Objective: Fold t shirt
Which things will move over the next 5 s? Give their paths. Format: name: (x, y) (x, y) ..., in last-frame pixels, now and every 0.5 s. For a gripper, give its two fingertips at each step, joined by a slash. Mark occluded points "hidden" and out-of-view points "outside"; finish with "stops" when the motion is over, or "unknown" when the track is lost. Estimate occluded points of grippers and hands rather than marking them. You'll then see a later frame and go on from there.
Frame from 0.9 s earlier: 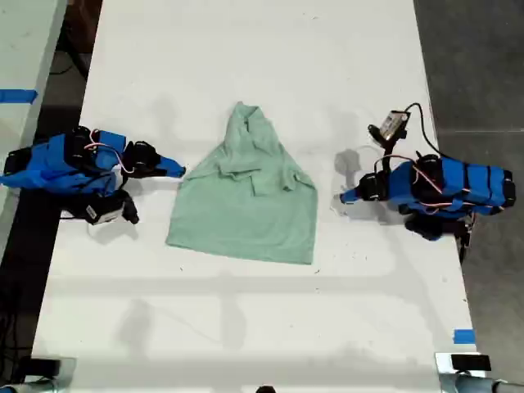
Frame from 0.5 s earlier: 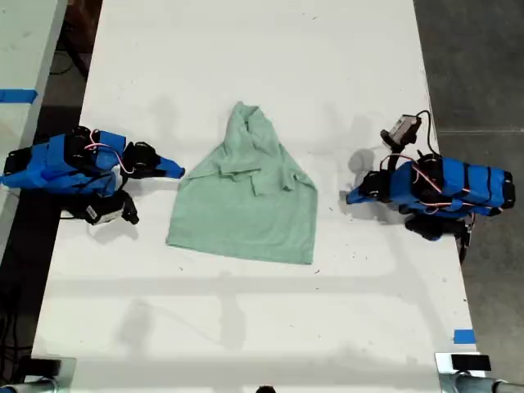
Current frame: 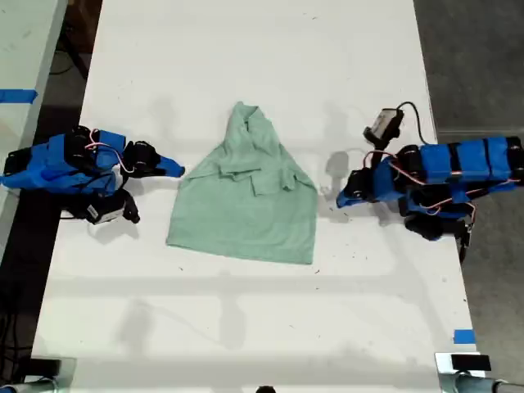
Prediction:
robot's right gripper: (336, 201)/(336, 201) (316, 210)/(323, 212) (316, 209)/(317, 209) (319, 202)/(321, 202) (271, 212)/(272, 212) (292, 199)/(303, 199) (346, 200)/(346, 200) stops

